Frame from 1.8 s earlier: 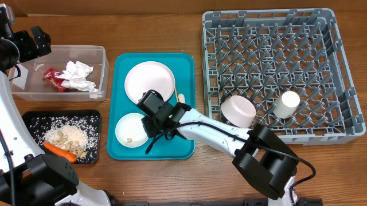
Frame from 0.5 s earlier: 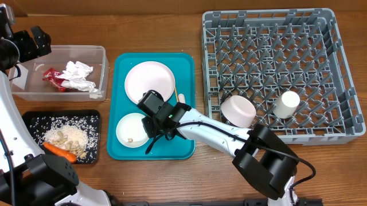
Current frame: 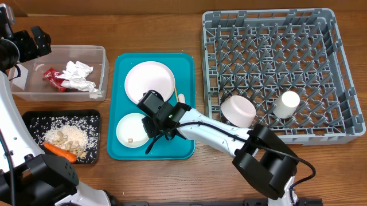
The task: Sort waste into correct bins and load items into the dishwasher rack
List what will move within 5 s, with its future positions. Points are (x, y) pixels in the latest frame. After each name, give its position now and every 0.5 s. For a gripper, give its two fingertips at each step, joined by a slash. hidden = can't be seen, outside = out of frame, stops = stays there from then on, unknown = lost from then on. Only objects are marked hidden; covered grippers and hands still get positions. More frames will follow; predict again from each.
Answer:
small white bowl: (134, 130) (135, 130) (138, 132) (138, 132) (138, 134) (138, 133) (145, 114) (204, 38) (237, 23) (261, 14) (259, 17)
robot's right gripper: (150, 126)/(155, 123) (151, 127)/(156, 125) (153, 127)/(155, 126) (152, 127)/(156, 126) (153, 126)/(154, 126) (154, 126)/(154, 126) (163, 105)/(163, 105) (227, 31)/(227, 31) outside (273, 9)/(273, 9) (270, 16)/(271, 16)

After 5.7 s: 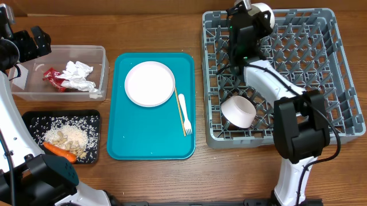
small white bowl: (259, 20) (254, 27) (249, 33) (244, 39) (229, 46) (216, 47) hidden (213, 48) stops
pink bowl: (239, 112) (239, 112) (239, 112) (239, 112) (250, 119) stops
white cup: hidden hidden hidden (286, 105) (293, 102) (294, 102) (294, 102) (294, 102) hidden hidden (294, 102)
robot's right gripper: (268, 16)/(268, 16) (267, 31)/(267, 31) (256, 34)/(256, 33) (251, 37)/(251, 37) (233, 44)/(236, 42) (236, 47)/(244, 41) (240, 38)/(250, 35) (295, 6)/(317, 7) (312, 3)/(337, 4) (302, 22)/(327, 15) (271, 34)/(288, 37)

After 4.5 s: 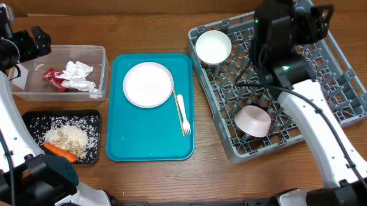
small white bowl: (213, 48) (213, 48) (213, 48) (213, 48) (213, 48) (213, 48) (222, 41) (230, 35) (235, 32) (230, 40) (226, 49)
robot's right gripper: (302, 22)/(327, 15) (271, 34)/(288, 37) (204, 55)/(215, 54) (188, 52)/(197, 50) (191, 51)/(200, 49) (190, 48)/(199, 46) (199, 49)/(199, 49) (201, 44)/(201, 44) (233, 25)/(233, 25) (229, 41)/(229, 41) (227, 44)/(227, 44)

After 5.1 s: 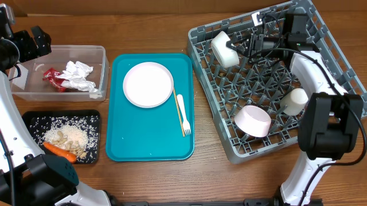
small white bowl: (225, 50) (223, 50) (221, 50) (224, 51) (228, 52) (231, 53) (233, 54) stops
robot's right gripper: (226, 45)/(226, 45) (223, 46)/(223, 46) (222, 40)/(222, 40) (222, 44)/(222, 44) (232, 44)/(232, 44) (242, 45)/(243, 46) (259, 43)/(261, 49) (255, 47)/(263, 51) (210, 69)/(225, 65) (204, 77)/(218, 72) (203, 83)/(210, 80)

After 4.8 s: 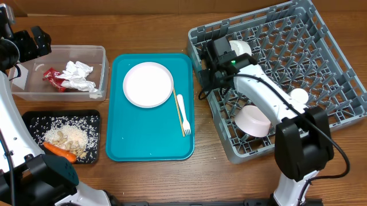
small white bowl: (235, 56) (236, 52) (236, 49) (237, 45) stops
grey dishwasher rack: (278, 80) (277, 78) (277, 76) (276, 74) stops
pink bowl: (252, 121) (248, 117) (243, 114) (239, 110) (237, 107) stops
white cup: (294, 102) (291, 101) (288, 101) (285, 100) stops
robot's right gripper: (201, 83)/(212, 79) (204, 79)/(206, 78) (202, 69)/(204, 69) (201, 61)/(202, 60) (194, 55)/(205, 54) (186, 50)/(205, 47) (151, 91)/(175, 81) (155, 81)/(168, 76) (162, 79)/(173, 75) (167, 79)/(178, 76) (168, 85)/(178, 82)

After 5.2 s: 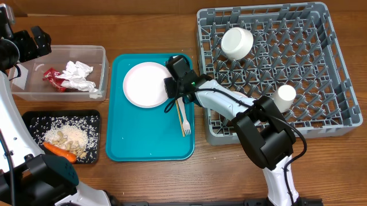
pale pink plate: (148, 85) (148, 85) (148, 89) (149, 90) (150, 84) (183, 70) (237, 52) (291, 34) (282, 45) (279, 50) (276, 53)
robot's right gripper: (168, 85)/(177, 82) (170, 85)/(175, 83) (172, 83)/(172, 83) (172, 80)/(172, 80) (172, 73)/(172, 73) (201, 51)/(201, 51) (283, 23)/(284, 22) (321, 23)/(321, 23) (309, 30)/(309, 30) (293, 34)/(296, 32) (284, 34)/(300, 28)

